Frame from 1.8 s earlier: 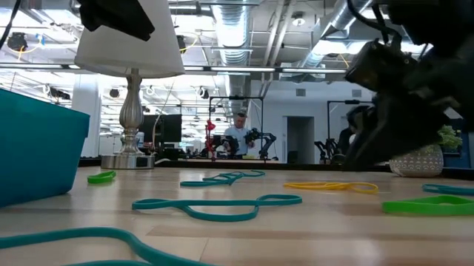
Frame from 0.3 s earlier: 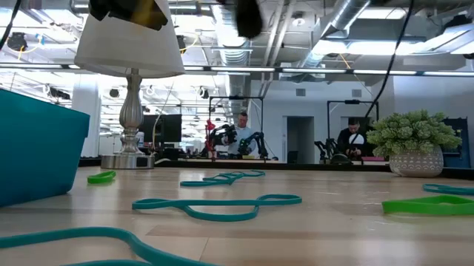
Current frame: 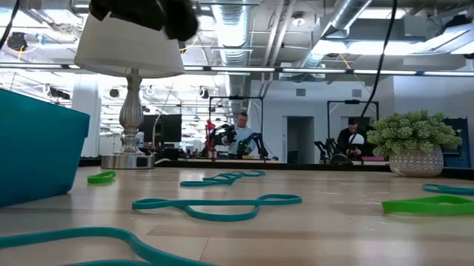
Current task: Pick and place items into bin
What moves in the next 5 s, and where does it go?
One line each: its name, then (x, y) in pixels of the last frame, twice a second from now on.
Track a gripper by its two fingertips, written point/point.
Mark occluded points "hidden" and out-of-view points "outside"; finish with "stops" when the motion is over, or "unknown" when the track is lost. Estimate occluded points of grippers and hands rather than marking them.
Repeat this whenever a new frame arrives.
robot's left gripper: (162, 28)/(167, 24) (159, 33)/(163, 30) (159, 33)/(163, 29) (147, 34)/(152, 31) (137, 21)/(141, 16) stops
robot's right gripper: outside outside (44, 36)/(61, 48) outside outside outside outside outside outside outside outside

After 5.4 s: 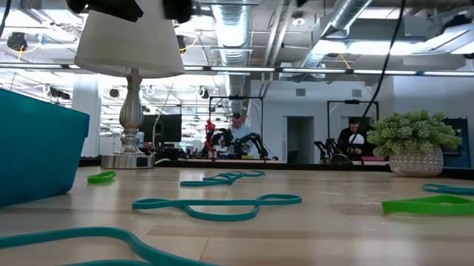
teal rubber band: (244, 174) (244, 174) (244, 174) (244, 174) (244, 174) (244, 174) (244, 174) (244, 173) (244, 167) (213, 121) (124, 40)
robot's left gripper: (138, 20)/(142, 16) (137, 23)/(141, 18) (137, 23)/(141, 19) (135, 26)/(139, 21) (151, 56)/(156, 51) (219, 125)/(223, 125) (241, 162)/(247, 163) (240, 170)/(244, 171) (241, 178)/(242, 178) (222, 90)/(222, 90) outside
robot's right gripper: outside outside outside (57, 35)/(76, 58) (289, 5)/(278, 23) (384, 41)/(374, 60) (383, 68)/(377, 82) (381, 65)/(376, 79) (378, 58)/(373, 74) (377, 58)/(372, 74) (369, 58)/(366, 72)

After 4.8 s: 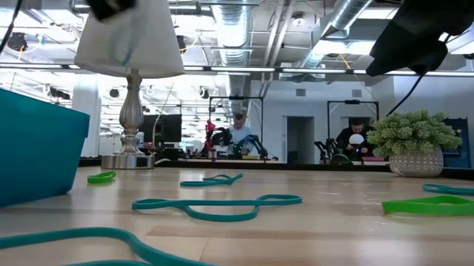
teal rubber band: (212, 180) (212, 180) (212, 180) (212, 180) (212, 180) (212, 180) (213, 177) (217, 167) (216, 146) hidden hidden
robot's left gripper: outside outside outside outside (86, 22)/outside (214, 108)/(212, 104) (231, 166)/(229, 167) (242, 180)/(242, 182) (196, 94)/(196, 94) outside outside
robot's right gripper: (373, 58)/(369, 73) (368, 58)/(365, 72) (368, 58)/(365, 71) (368, 58)/(365, 71) (367, 57)/(365, 71) (367, 58)/(365, 71) (365, 59)/(363, 71) (363, 59)/(362, 72) stops

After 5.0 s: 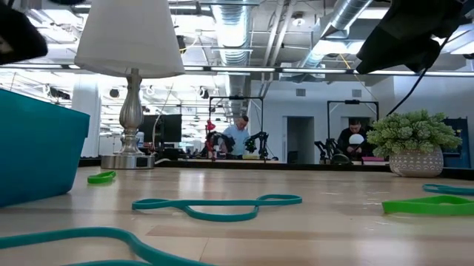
teal rubber band: (217, 206) (217, 206) (217, 206) (217, 206) (217, 206) (217, 206) (217, 186) (217, 166) (105, 72) (20, 80) hidden
robot's left gripper: outside outside (105, 42)/(86, 15) (201, 100)/(197, 86) (233, 176)/(225, 170) (236, 179)/(229, 174) (242, 204)/(238, 206) (218, 111)/(218, 111) outside outside outside
robot's right gripper: (360, 59)/(359, 70) (358, 59)/(358, 71) (335, 76)/(325, 88) (390, 140)/(384, 147) outside outside outside outside (461, 166)/(455, 166) stops

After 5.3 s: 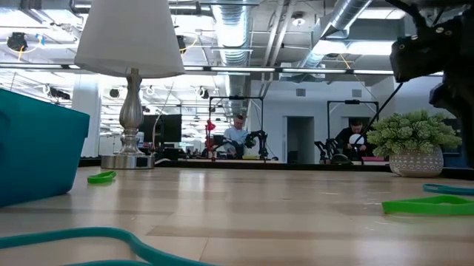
teal rubber band: (450, 189) (443, 186) (435, 183) (331, 123) (130, 6) hidden hidden hidden hidden hidden hidden
robot's left gripper: outside outside outside outside outside outside outside outside outside outside (159, 57)/(126, 23)
robot's right gripper: outside (473, 194)/(466, 191) (453, 193)/(451, 192) (335, 77)/(335, 77) outside outside outside outside outside/(293, 4) (372, 9)/(360, 27) (362, 16)/(351, 33)

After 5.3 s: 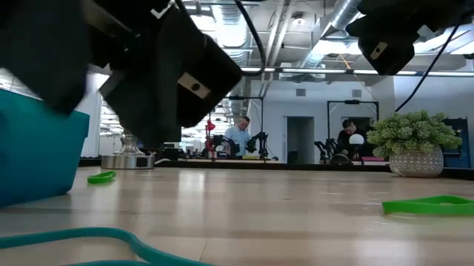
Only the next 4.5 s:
teal rubber band: (100, 250) (100, 250) (102, 250) (81, 117) hidden hidden hidden hidden hidden hidden
robot's left gripper: (159, 113)/(83, 75) (174, 216)/(109, 220) (169, 249)/outside outside outside outside outside outside (50, 19)/(23, 5) (63, 24)/(41, 14)
robot's right gripper: (359, 14)/(349, 31) (358, 2)/(347, 20) (358, 2)/(347, 20) (358, 2)/(347, 20) (358, 2)/(347, 20) (358, 4)/(348, 22) (358, 6)/(348, 24) (394, 82)/(374, 96) (423, 184)/(391, 182) (415, 217)/(404, 213)

